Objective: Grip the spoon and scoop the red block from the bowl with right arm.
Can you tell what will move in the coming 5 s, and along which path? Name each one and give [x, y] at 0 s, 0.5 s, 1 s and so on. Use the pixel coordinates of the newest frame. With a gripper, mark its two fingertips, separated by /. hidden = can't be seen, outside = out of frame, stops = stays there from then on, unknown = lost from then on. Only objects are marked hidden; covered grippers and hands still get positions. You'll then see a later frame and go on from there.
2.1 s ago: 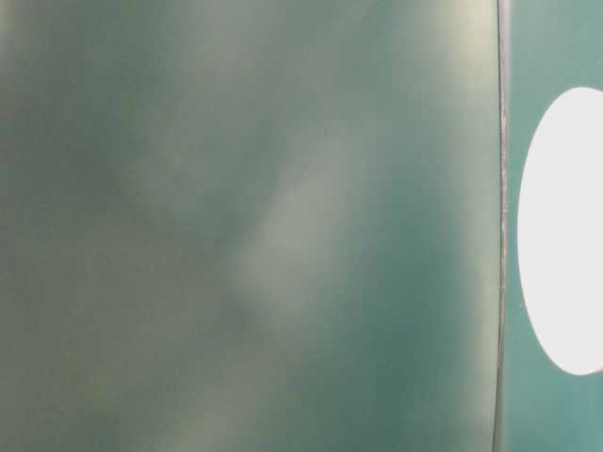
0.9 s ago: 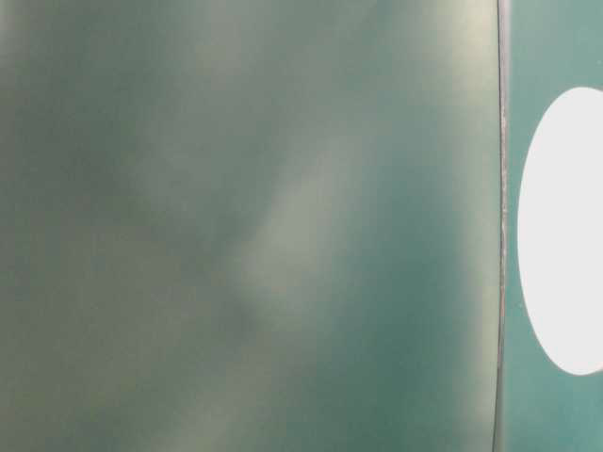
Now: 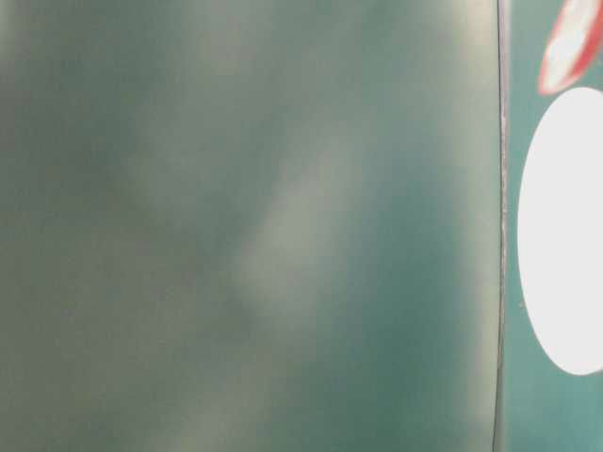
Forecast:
red plastic spoon: [579, 17] [437, 52] [296, 112] [302, 138] [364, 138] [437, 129] [510, 120] [553, 126] [578, 140] [570, 172] [555, 209]
black robot gripper: outside outside [279, 49]/[292, 46] [277, 86]/[293, 82] [332, 94]/[344, 91] [398, 94]/[405, 94] [463, 95]/[465, 98] [507, 105]/[506, 109] [536, 121]/[534, 125] [529, 152]/[526, 156] [512, 187]/[510, 191]

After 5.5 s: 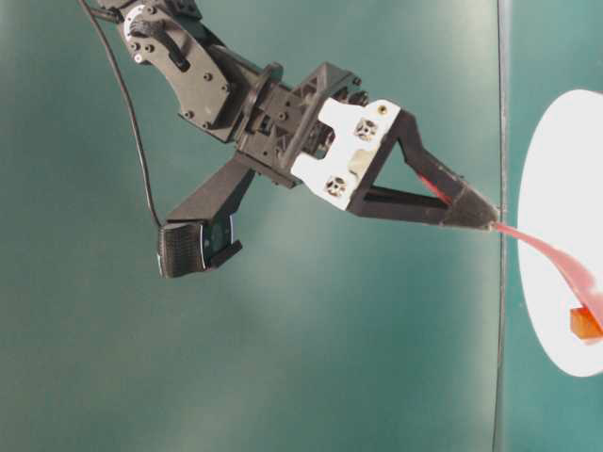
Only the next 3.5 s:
red plastic spoon: [540, 246] [516, 242] [492, 239] [445, 218] [384, 186] [336, 165] [328, 162] [328, 162]
small orange-red block: [587, 323] [552, 328] [518, 333] [459, 310] [385, 270] [334, 248] [325, 245] [326, 246]
black robot gripper: [496, 222]/[494, 226] [477, 214]/[475, 218] [458, 205]/[456, 209] [418, 178]/[414, 182] [363, 139]/[358, 143] [314, 116]/[317, 118] [305, 113]/[309, 115] [304, 113]/[309, 115]

